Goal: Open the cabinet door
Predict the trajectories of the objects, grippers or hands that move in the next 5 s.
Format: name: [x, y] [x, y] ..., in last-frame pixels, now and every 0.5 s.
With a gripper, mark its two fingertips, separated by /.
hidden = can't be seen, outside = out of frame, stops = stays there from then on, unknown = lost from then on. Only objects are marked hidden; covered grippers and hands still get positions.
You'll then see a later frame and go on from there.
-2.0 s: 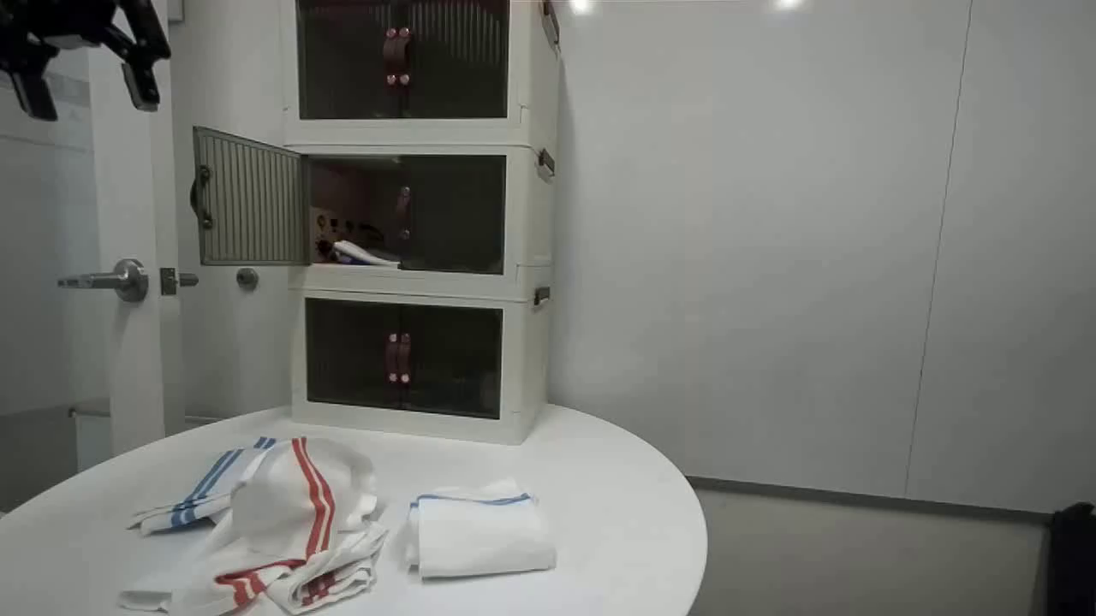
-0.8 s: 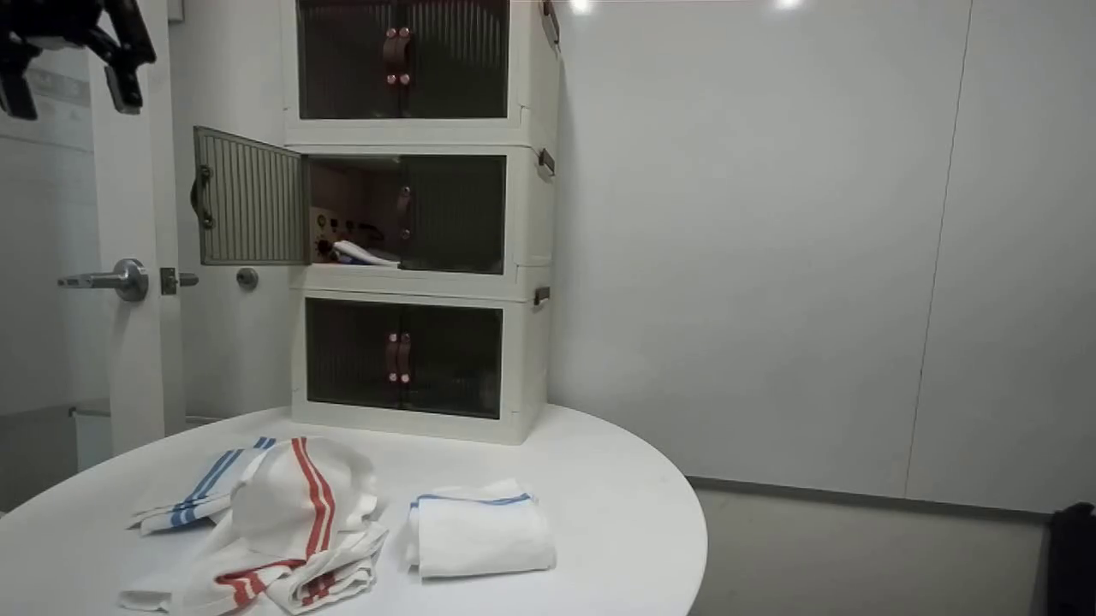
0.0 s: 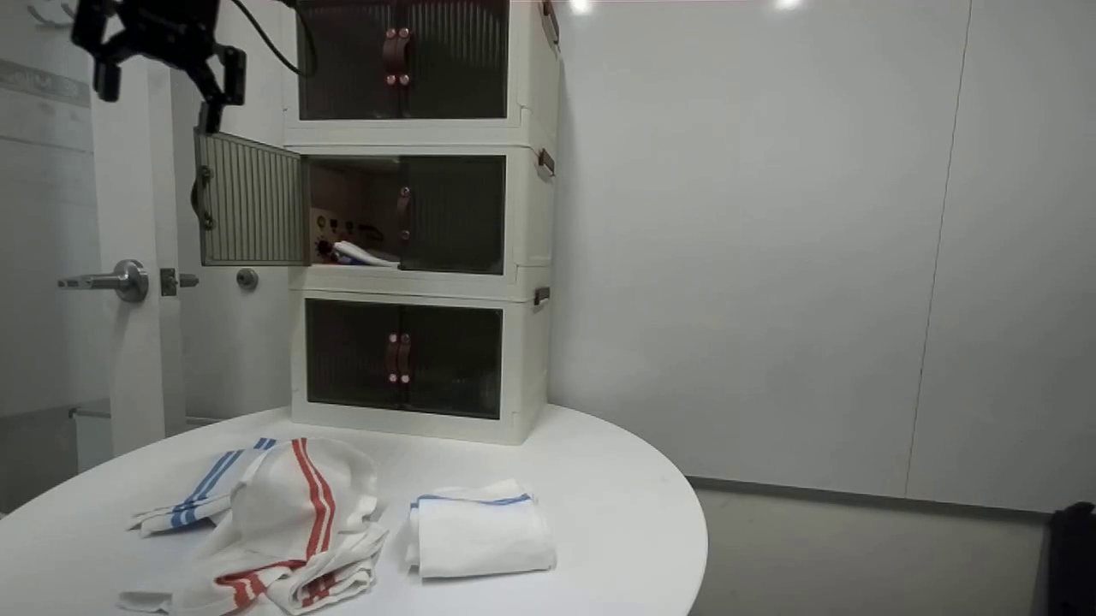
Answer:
gripper: [206, 136]/[118, 105] [317, 155]/[249, 120] [330, 183]/[263, 153] [357, 174]/[295, 145] [361, 174]/[300, 145] [362, 169]/[302, 141] [383, 176]/[326, 151] [411, 204]/[359, 181] [413, 211]/[364, 190] [404, 216]/[367, 201] [403, 216]/[385, 209]

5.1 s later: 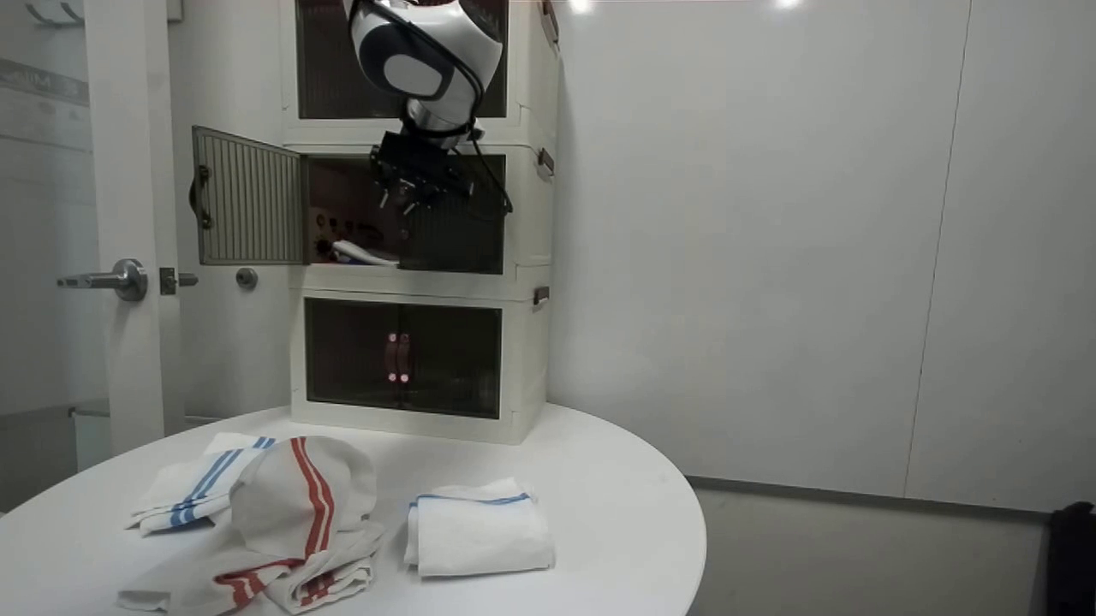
gripper: [403, 217]/[383, 209] [396, 220]/[376, 212] [391, 221]/[387, 219] [385, 224]/[378, 222] [390, 230]/[354, 217] [413, 224]/[361, 208] [424, 213]/[373, 197] [393, 168]/[340, 149] [415, 166]/[369, 157] [417, 159]/[377, 155] [429, 170]/[394, 168]

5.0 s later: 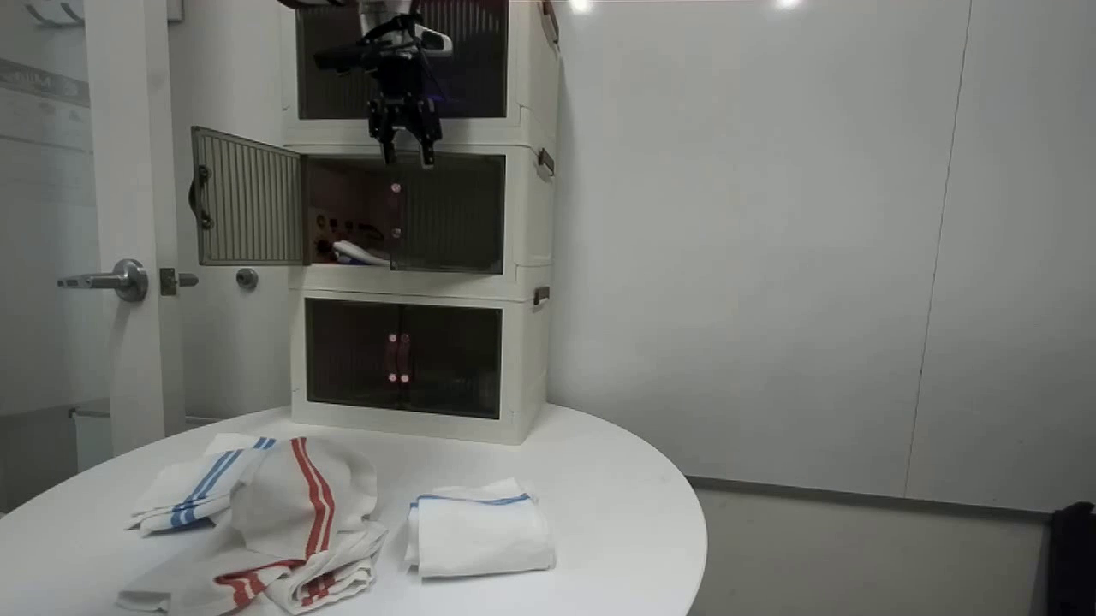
dark translucent cabinet door with brown handle: [447, 212] [447, 212] [446, 210] [453, 208] [475, 206] [491, 205] stops
gripper: [429, 170]/[394, 168] [446, 174]/[415, 176] [473, 155]/[442, 162] [483, 177]/[450, 182] [518, 178]/[472, 182] [555, 165]/[497, 165] [552, 142]/[494, 139] [525, 77]/[468, 77] [433, 124]/[381, 118] [394, 170]/[347, 163] [359, 169]/[301, 159]

